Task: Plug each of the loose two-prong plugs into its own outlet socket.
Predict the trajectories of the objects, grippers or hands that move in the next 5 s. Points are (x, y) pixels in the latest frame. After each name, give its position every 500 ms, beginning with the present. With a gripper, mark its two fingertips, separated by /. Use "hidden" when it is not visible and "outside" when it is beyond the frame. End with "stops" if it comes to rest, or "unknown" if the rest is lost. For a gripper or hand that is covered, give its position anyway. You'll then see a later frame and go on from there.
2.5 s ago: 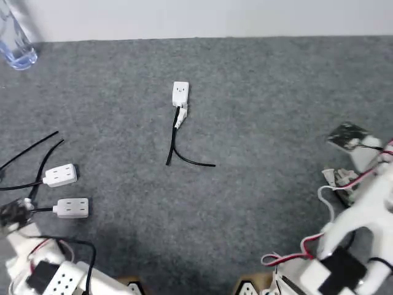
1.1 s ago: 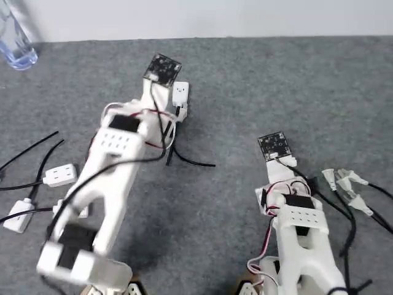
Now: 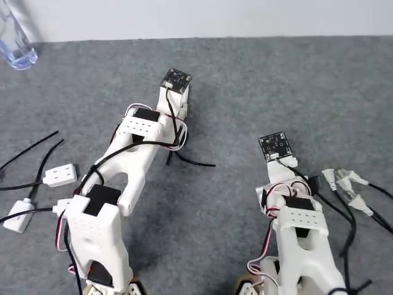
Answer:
white outlet socket with cord: (180, 96) hidden hidden hidden (201, 126) stops
white two-prong plug with cord: (181, 118) hidden hidden hidden (186, 227) (219, 211) (256, 199) stops
left gripper: (167, 129)/(185, 134) (169, 142)/(182, 147) (171, 151)/(178, 155) (163, 180)/(166, 185) (153, 211)/(152, 218) (174, 208)/(172, 219) (196, 207)/(193, 222) (182, 188)/(187, 202) (168, 170)/(180, 182) (162, 156)/(178, 168) (169, 151)/(183, 162)
right gripper: (279, 189)/(315, 178) (279, 189)/(315, 178) (279, 189)/(315, 178) (279, 189)/(315, 178) (281, 188)/(317, 179) (295, 191)/(340, 192) (309, 196)/(363, 205) (306, 197)/(358, 204) (303, 197)/(353, 204) (300, 197)/(349, 203) (299, 197)/(348, 200)

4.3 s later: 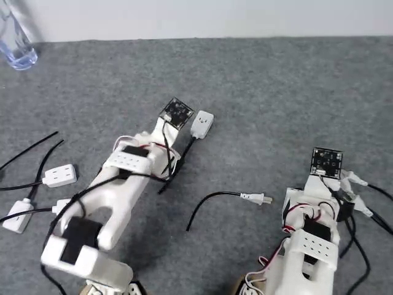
white outlet socket with cord: (201, 126) (201, 126) (201, 126) (211, 143) (209, 198) (199, 224) (199, 224) (201, 226) (201, 230) hidden hidden
left gripper: (160, 159)/(176, 170) (166, 153)/(181, 164) (172, 148)/(186, 159) (183, 159)/(189, 165) (173, 197)/(173, 204) (157, 214)/(156, 221) (179, 216)/(176, 234) (182, 222)/(189, 237) (182, 224)/(187, 243) (187, 227)/(187, 251) (192, 222)/(192, 246)

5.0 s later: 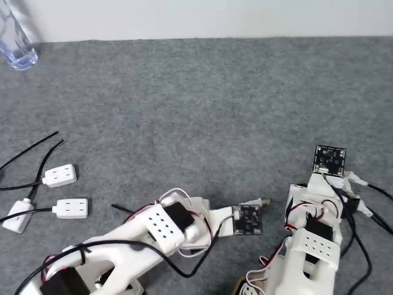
white outlet socket with cord: hidden hidden (189, 208) hidden hidden hidden hidden hidden (195, 216) (193, 216) (192, 218)
left gripper: (192, 222)/(192, 246) (184, 214)/(184, 236) (176, 205)/(177, 227) (177, 205)/(178, 227) (182, 210)/(183, 233) (182, 206)/(184, 229) (180, 199)/(183, 223) (180, 199)/(182, 218) (188, 204)/(188, 225) (189, 207)/(187, 235) (191, 209)/(192, 239)

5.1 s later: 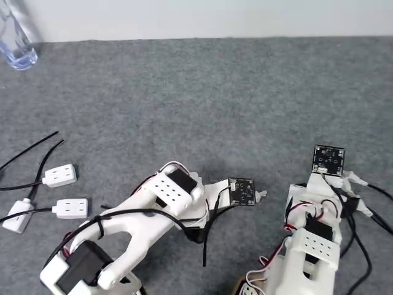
white outlet socket with cord: (192, 219) (187, 230) (187, 222) hidden hidden hidden hidden (188, 210) (188, 206) hidden hidden
left gripper: (192, 210)/(193, 240) (190, 216)/(190, 244) (185, 208)/(185, 235) (184, 218)/(185, 248) (183, 216)/(185, 247) (182, 215)/(185, 245) (181, 210)/(186, 238) (177, 193)/(187, 216) (181, 195)/(184, 226) (185, 194)/(186, 221) (189, 193)/(189, 217)

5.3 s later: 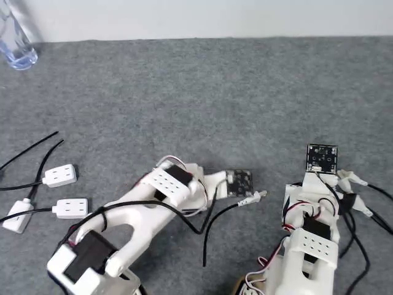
white two-prong plug with cord: (251, 199) (251, 199) (251, 199) (251, 199) (251, 199) (251, 199) (251, 199) (251, 201) (253, 210) (256, 218) (257, 222)
left gripper: (191, 192)/(191, 214) (199, 192)/(199, 214) (198, 193)/(198, 223) (158, 206)/(182, 222) (96, 194)/(124, 191) (94, 196)/(119, 192) (99, 197)/(122, 194) (102, 197)/(125, 195) stops
right gripper: (300, 192)/(352, 195) (300, 192)/(352, 195) (300, 192)/(352, 195) (295, 192)/(347, 191) (283, 196)/(330, 181) (263, 207)/(290, 179) (259, 213)/(267, 181) (257, 218)/(249, 185) (258, 221)/(252, 195) (259, 223)/(254, 205) (259, 224)/(257, 214)

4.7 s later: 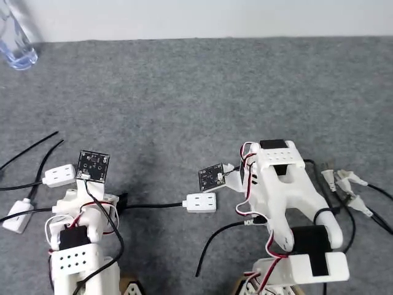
white two-prong plug with cord: (257, 222) hidden hidden hidden hidden hidden hidden (261, 198) stops
right gripper: (259, 224)/(255, 209) (259, 223)/(257, 214) (260, 220)/(260, 211) (261, 206)/(264, 201) (262, 191)/(267, 191) (263, 176)/(270, 181) (260, 193)/(268, 197) (264, 196)/(279, 187) (267, 205)/(272, 179) (270, 204)/(267, 166) (268, 205)/(259, 171)

